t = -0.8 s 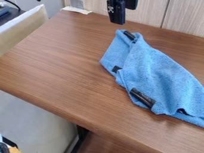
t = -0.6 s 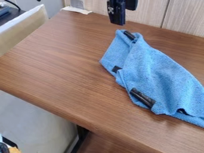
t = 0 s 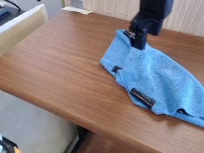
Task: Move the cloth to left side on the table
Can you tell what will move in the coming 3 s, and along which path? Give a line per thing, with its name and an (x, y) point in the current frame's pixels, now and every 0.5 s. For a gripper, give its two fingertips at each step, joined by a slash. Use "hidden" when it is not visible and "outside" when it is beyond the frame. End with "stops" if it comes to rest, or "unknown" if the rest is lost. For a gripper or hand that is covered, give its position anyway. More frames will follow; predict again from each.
blue cloth with black tape: (153, 79) (154, 80) (152, 79) (133, 69) (111, 61) (92, 55) (73, 49)
black robot gripper: (139, 49)/(153, 34) (145, 75)/(160, 63) (143, 83)/(157, 70) (123, 74)/(136, 61) (105, 61)/(117, 49) (90, 48)/(101, 36) (75, 36)/(85, 24)

